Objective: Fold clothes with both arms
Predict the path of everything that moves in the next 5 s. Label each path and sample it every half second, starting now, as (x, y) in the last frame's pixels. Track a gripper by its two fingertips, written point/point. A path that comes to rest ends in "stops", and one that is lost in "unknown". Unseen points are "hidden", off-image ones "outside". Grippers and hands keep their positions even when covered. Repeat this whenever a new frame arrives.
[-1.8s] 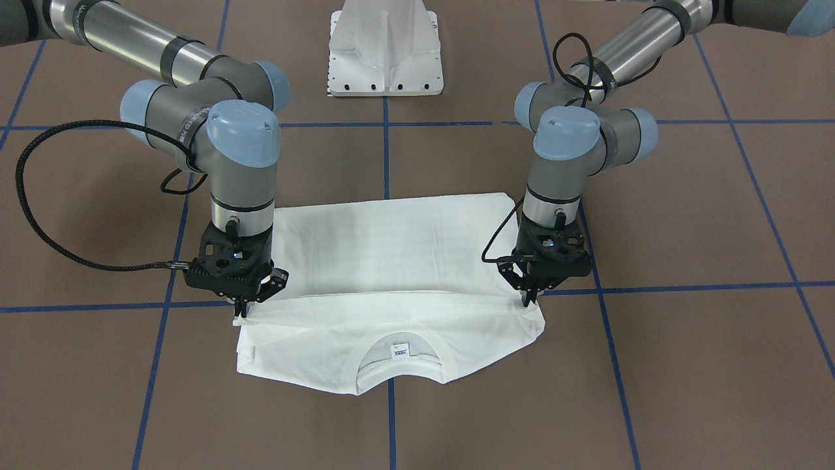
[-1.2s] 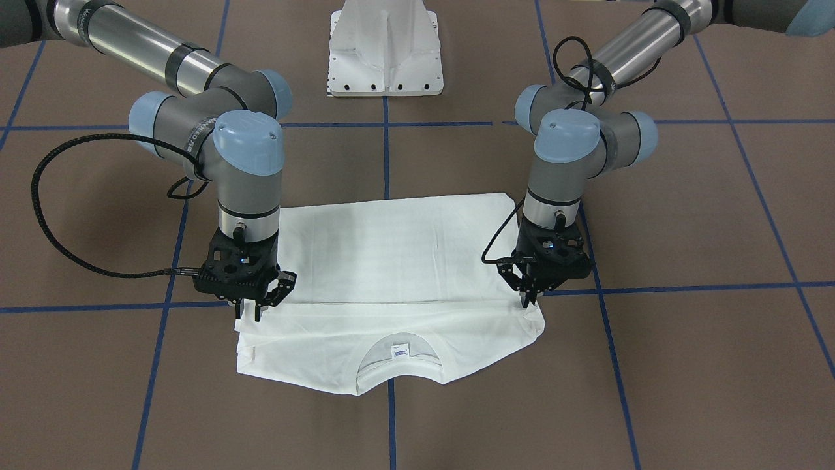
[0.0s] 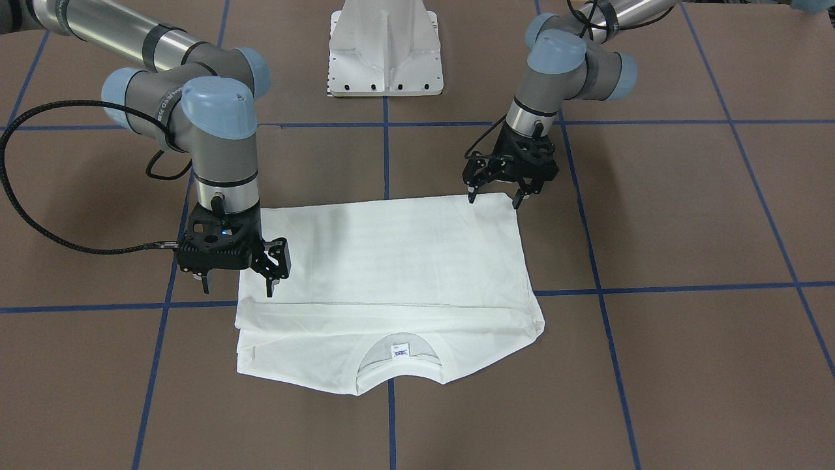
white T-shirt: (388, 290) (388, 290) (388, 290) (417, 295) (453, 302) (482, 312) (495, 329) (502, 339) stops
robot's left gripper: (513, 208)/(473, 202) (515, 201)/(476, 197) (512, 202)/(480, 199) (497, 202)/(496, 202) (561, 237)/(560, 237) (642, 346)/(640, 346) (647, 414)/(644, 414) (670, 391)/(630, 384) (684, 379)/(627, 369) stops
robot's right gripper: (268, 294)/(212, 291) (269, 294)/(213, 290) (269, 294)/(212, 291) (269, 294)/(212, 291) (271, 293)/(215, 289) (282, 289)/(226, 288) (294, 285)/(239, 285) (355, 296)/(301, 291) (416, 328)/(370, 324) (418, 344)/(379, 340) (415, 341)/(381, 337)

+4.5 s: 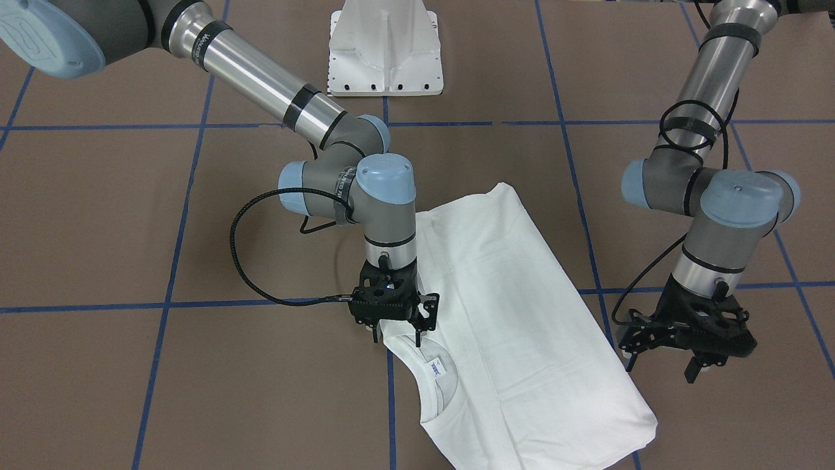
white T-shirt: (502, 339) (503, 339) (503, 338) (504, 337) (436, 321) (405, 309) (393, 304) stops
robot's right gripper: (418, 344)/(378, 340) (415, 340)/(382, 337) (405, 339)/(391, 338) (398, 324)/(394, 323) (343, 271)/(340, 270) (308, 243)/(301, 243) (340, 236)/(302, 235) (382, 245)/(333, 238) (385, 254)/(340, 245) (379, 253)/(335, 243) (371, 252)/(327, 241)

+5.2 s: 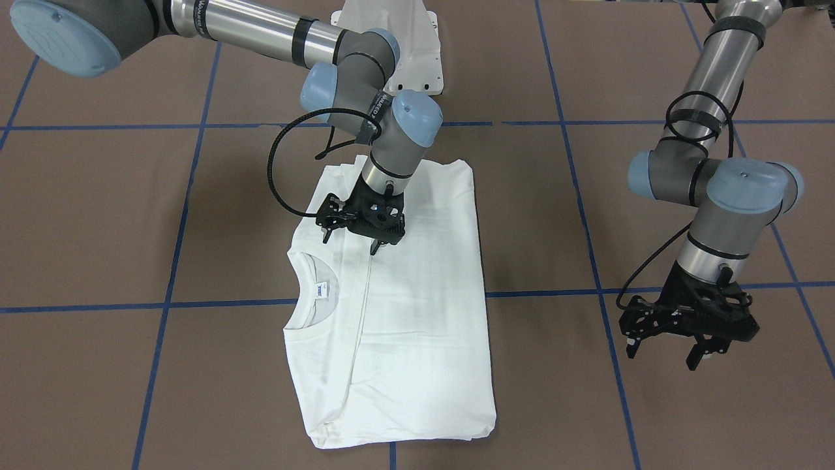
robot's left gripper: (687, 366)/(631, 355) (686, 366)/(630, 354) (686, 366)/(630, 354) (683, 364)/(627, 352) (653, 311)/(602, 298) (566, 221)/(526, 206) (500, 174)/(466, 164) (474, 180)/(442, 174) (475, 181)/(443, 176) (476, 173)/(442, 168) (471, 174)/(439, 169)
robot's right gripper: (370, 252)/(326, 241) (352, 248)/(309, 237) (289, 234)/(243, 223) (289, 217)/(239, 209) (301, 185)/(248, 187) (284, 177)/(238, 183) (278, 167)/(239, 172) (283, 165)/(245, 169) stops

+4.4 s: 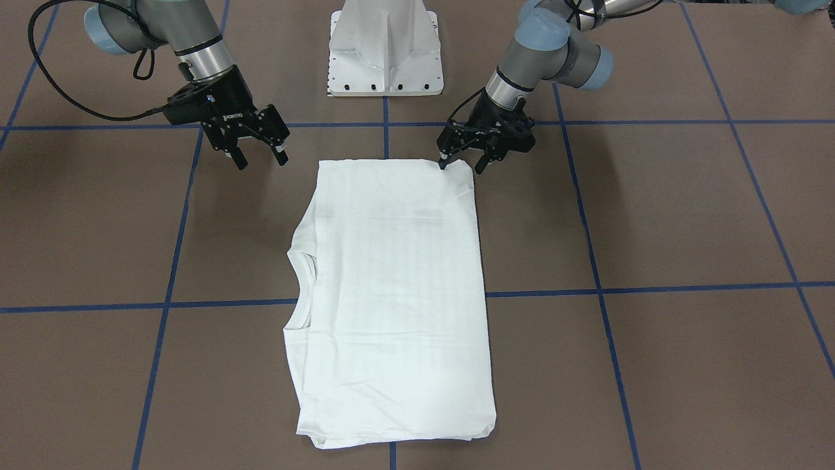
robot's left gripper: (475, 173)/(442, 168) (472, 174)/(440, 168) (471, 175)/(440, 170) (473, 175)/(442, 170) (474, 176)/(445, 172) (461, 176)/(455, 176) (456, 174)/(455, 173) stops
robot's right gripper: (283, 165)/(246, 169) (284, 165)/(246, 169) (285, 165)/(247, 169) (287, 165)/(249, 169) (288, 164)/(250, 168) (289, 163)/(252, 168) (297, 166)/(260, 167) (342, 172)/(312, 161) (350, 175)/(324, 160) (354, 172)/(329, 155) (357, 176)/(332, 159)

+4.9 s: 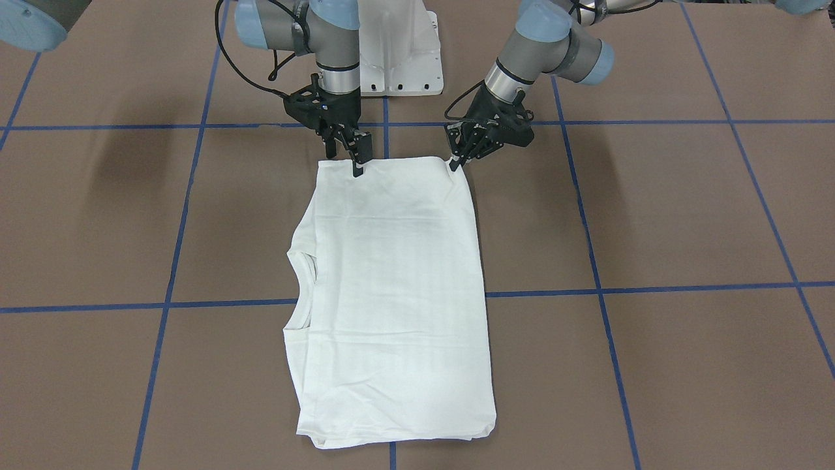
white T-shirt: (393, 304) (393, 304) (393, 304) (393, 304) (393, 260) (394, 214) (395, 204) (396, 229) (398, 250) stops
robot's left gripper: (454, 170)/(453, 170) (454, 170)/(453, 170) (454, 170)/(452, 170) (453, 168)/(452, 168) (449, 147)/(448, 147) (446, 75)/(444, 75) (443, 75)/(441, 74) (459, 136)/(458, 136) (482, 221)/(480, 221) (487, 280)/(485, 280) (479, 284)/(477, 284)
robot's right gripper: (357, 176)/(332, 159) (355, 178)/(337, 165) (350, 177)/(342, 172) (346, 175)/(345, 174) (344, 156)/(343, 155) (331, 87)/(329, 86) (329, 97)/(328, 96) (332, 147)/(331, 146) (344, 227)/(343, 226) (352, 272)/(350, 272) (354, 276)/(353, 276)

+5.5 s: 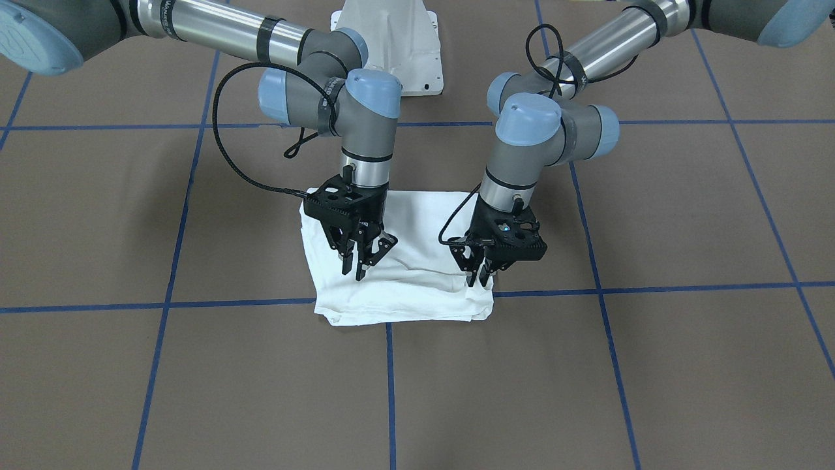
robot's left gripper: (479, 284)/(473, 284) (523, 282)/(480, 276) (534, 279)/(486, 271) (535, 279)/(487, 272) (530, 277)/(483, 270) (504, 263)/(459, 257) (498, 281)/(454, 280) (533, 332)/(487, 338) (554, 359)/(506, 366) (547, 348)/(498, 349) (599, 298)/(545, 291)
robot's right gripper: (358, 278)/(348, 274) (388, 269)/(347, 255) (381, 277)/(337, 262) (351, 318)/(305, 301) (306, 357)/(257, 339) (317, 351)/(265, 335) (315, 348)/(262, 333) (310, 348)/(257, 333) (313, 345)/(260, 330) (321, 334)/(267, 322) (267, 306)/(208, 306)

